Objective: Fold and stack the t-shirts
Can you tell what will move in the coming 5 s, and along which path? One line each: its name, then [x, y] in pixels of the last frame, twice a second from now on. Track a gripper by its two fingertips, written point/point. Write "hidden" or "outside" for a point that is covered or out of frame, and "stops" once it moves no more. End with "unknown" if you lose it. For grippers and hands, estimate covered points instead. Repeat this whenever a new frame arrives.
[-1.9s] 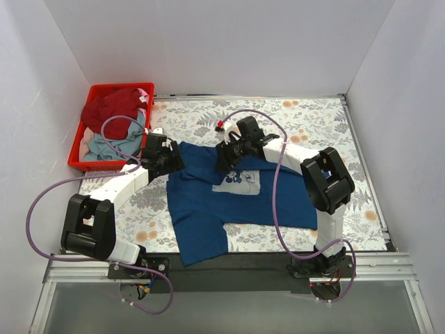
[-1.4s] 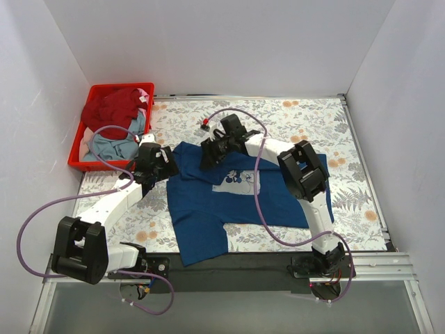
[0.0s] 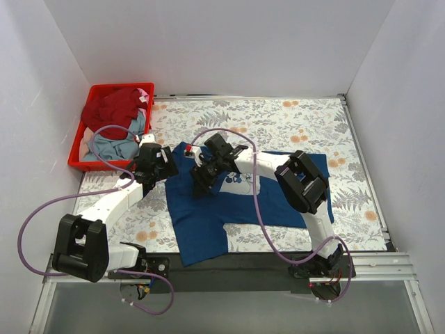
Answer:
navy blue printed t-shirt: [242, 193] [242, 193] [242, 193] [242, 192] [244, 185] [245, 179] stops
robot's left gripper: [156, 173]/[175, 167] [169, 149]/[183, 144] [176, 146]/[183, 143] [181, 147]/[183, 146] [176, 145]/[177, 145] [176, 137]/[181, 135] [171, 138]/[178, 134] [168, 172]/[175, 168] [178, 149]/[185, 145] [181, 168]/[188, 165] [179, 176]/[187, 172]
robot's right gripper: [193, 197]/[197, 190] [260, 151]/[271, 148] [301, 151]/[312, 154] [307, 158]/[317, 162] [310, 151]/[319, 155] [312, 141]/[321, 145] [318, 154]/[325, 158] [321, 153]/[327, 158] [291, 145]/[299, 147] [242, 158]/[249, 158] [223, 174]/[228, 175]

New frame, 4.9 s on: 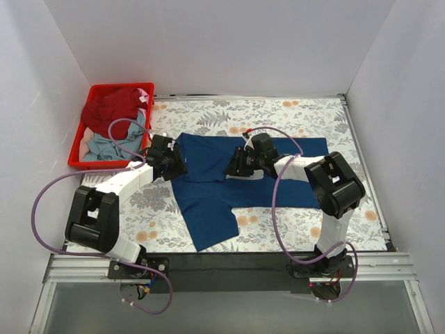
robot's left gripper: [178, 175]/[187, 171] [181, 179]/[189, 176] [182, 180]/[190, 177] [185, 179]/[190, 177] [188, 178]/[189, 178] [190, 178]/[191, 177] [189, 182]/[191, 181] [190, 186]/[191, 185] [189, 189]/[193, 186] [170, 147]/[180, 139] [178, 140]/[184, 136]
robot's right gripper: [223, 172]/[229, 173] [220, 178]/[224, 179] [221, 180]/[221, 180] [221, 180]/[221, 180] [221, 180]/[221, 180] [222, 177]/[222, 177] [227, 181]/[227, 181] [227, 180]/[227, 180] [228, 182]/[230, 182] [271, 144]/[278, 145] [302, 143]/[309, 146]

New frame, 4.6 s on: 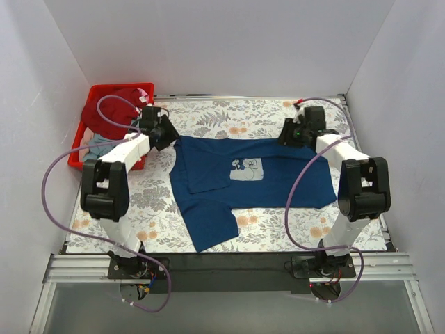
navy blue printed t-shirt: [245, 180] [245, 180] [246, 177] [247, 168] [247, 164] stops
robot's left gripper: [170, 144]/[180, 137] [178, 140]/[184, 136] [177, 139]/[179, 139] [178, 129]/[180, 128] [168, 129]/[177, 123] [171, 178]/[183, 173] [174, 190]/[182, 186] [177, 188]/[185, 184] [178, 188]/[183, 187] stops
robot's right gripper: [275, 142]/[282, 143] [303, 144]/[310, 146] [308, 144]/[314, 147] [308, 135]/[314, 138] [312, 130]/[321, 134] [289, 170]/[300, 171] [291, 182]/[303, 183] [292, 183]/[303, 184] [294, 184]/[306, 185] [314, 186]/[326, 191] [319, 181]/[328, 188]

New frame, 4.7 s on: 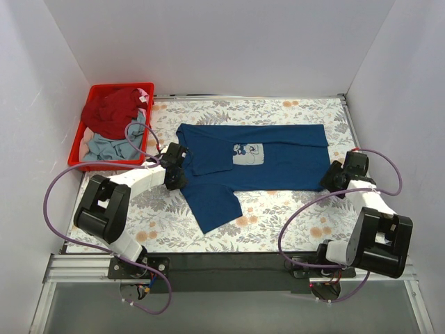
navy blue printed t-shirt: [247, 164] [247, 164] [248, 166] [248, 166] [248, 166] [246, 165] [245, 162] [247, 155] stops
robot's left gripper: [179, 187]/[181, 187] [179, 187]/[181, 186] [179, 187]/[181, 186] [179, 187]/[181, 186] [179, 187]/[181, 186] [178, 188]/[180, 187] [177, 170]/[179, 169] [177, 154]/[179, 153] [179, 149]/[180, 148] [176, 148]/[181, 146] [176, 164]/[191, 160]
robot's right gripper: [320, 184]/[331, 190] [321, 183]/[321, 183] [330, 175]/[338, 180] [326, 188]/[334, 194] [329, 189]/[336, 194] [331, 193]/[331, 193] [334, 167]/[334, 167] [332, 155]/[332, 155] [330, 154]/[330, 154] [326, 152]/[333, 155] [295, 149]/[311, 151]

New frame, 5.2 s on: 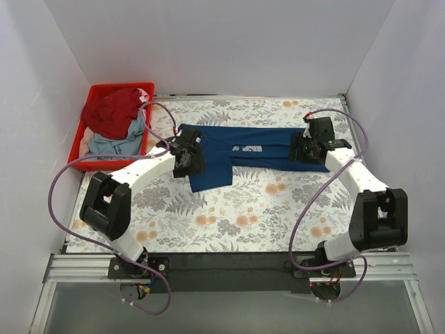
navy blue printed t-shirt: [247, 152] [247, 152] [249, 150] [250, 147] [250, 147] [250, 147] [249, 149] [247, 160] [241, 170] stops
robot's left gripper: [184, 176]/[200, 173] [196, 189]/[204, 188] [202, 170]/[204, 170] [203, 121]/[204, 121] [197, 123]/[213, 121] [181, 136]/[190, 133] [175, 158]/[182, 156] [167, 180]/[172, 177] [162, 185]/[172, 180] [166, 188]/[174, 184] [165, 180]/[176, 174]
robot's right gripper: [288, 159]/[304, 161] [279, 179]/[294, 180] [278, 179]/[293, 179] [271, 162]/[285, 163] [268, 159]/[281, 160] [303, 158]/[312, 164] [318, 161]/[324, 170] [319, 175]/[326, 184] [298, 165]/[306, 171] [301, 160]/[308, 166] [284, 147]/[291, 150]

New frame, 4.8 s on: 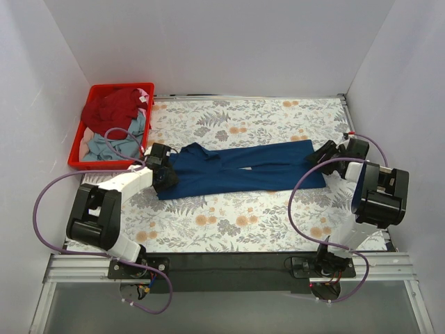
robot's left gripper: [165, 188]/[175, 183] [171, 154]/[181, 148] [178, 151]/[186, 145] [181, 147]/[188, 140] [181, 145]/[188, 138] [182, 145]/[189, 139] [183, 142]/[190, 135] [177, 140]/[185, 137] [173, 137]/[180, 134] [178, 143]/[186, 136] [181, 140]/[188, 132]
robot's right gripper: [305, 157]/[311, 163] [244, 144]/[251, 142] [222, 159]/[228, 153] [216, 158]/[222, 149] [210, 159]/[214, 151] [209, 155]/[210, 155] stops

